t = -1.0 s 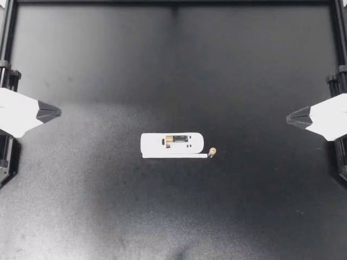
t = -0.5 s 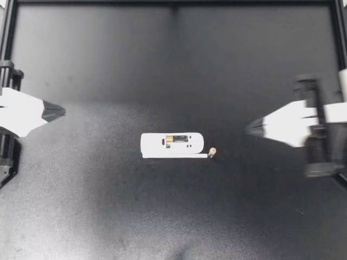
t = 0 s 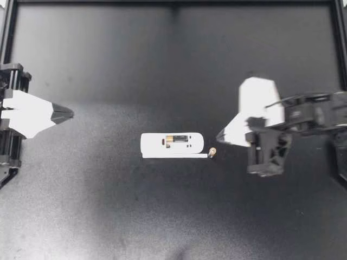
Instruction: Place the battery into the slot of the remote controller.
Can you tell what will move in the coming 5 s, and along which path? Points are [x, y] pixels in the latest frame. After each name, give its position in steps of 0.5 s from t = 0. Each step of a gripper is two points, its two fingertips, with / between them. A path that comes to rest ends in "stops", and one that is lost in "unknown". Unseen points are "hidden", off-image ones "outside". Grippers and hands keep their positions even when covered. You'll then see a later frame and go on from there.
black and copper battery: [212, 153] [212, 153] [212, 153] [212, 153] [212, 153] [203, 144] [192, 136] [187, 138] [182, 140] [179, 142] [178, 144]
robot's left gripper: [62, 114]/[62, 114] [64, 115]/[64, 115] [64, 115]/[64, 115] [64, 115]/[64, 115] [64, 115]/[64, 115] [78, 121]/[78, 121] [131, 128]/[131, 128] [146, 134]/[146, 134] [147, 138]/[147, 138] stops
robot's right gripper: [222, 136]/[222, 136] [212, 152]/[213, 136] [212, 160]/[213, 137] [212, 162]/[213, 140] [211, 157]/[212, 143] [210, 152]/[210, 145] [195, 134]/[195, 126] [187, 138]/[188, 131] [186, 139]/[187, 132] [187, 143]/[187, 136] [186, 144]/[187, 138]

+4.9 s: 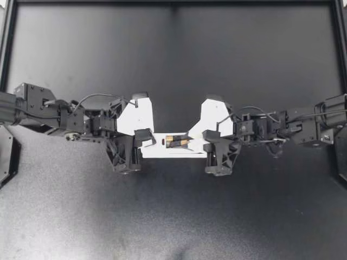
robot's left gripper: [148, 139]/[148, 139] [148, 139]/[148, 139] [148, 139]/[148, 139] [148, 139]/[148, 139] [148, 139]/[148, 139] [148, 139]/[148, 139] [148, 139]/[148, 139] [167, 136]/[167, 136] [178, 141]/[178, 141] [175, 137]/[175, 137] [158, 125]/[158, 125]
robot's right gripper: [186, 144]/[187, 137] [186, 148]/[187, 135] [183, 146]/[188, 125] [196, 133]/[201, 133] [195, 136]/[196, 136] [191, 139]/[192, 138] [189, 142]/[190, 142] [201, 133]/[202, 133] [211, 129]/[212, 128] [206, 125]/[207, 124] [195, 126]/[195, 124]

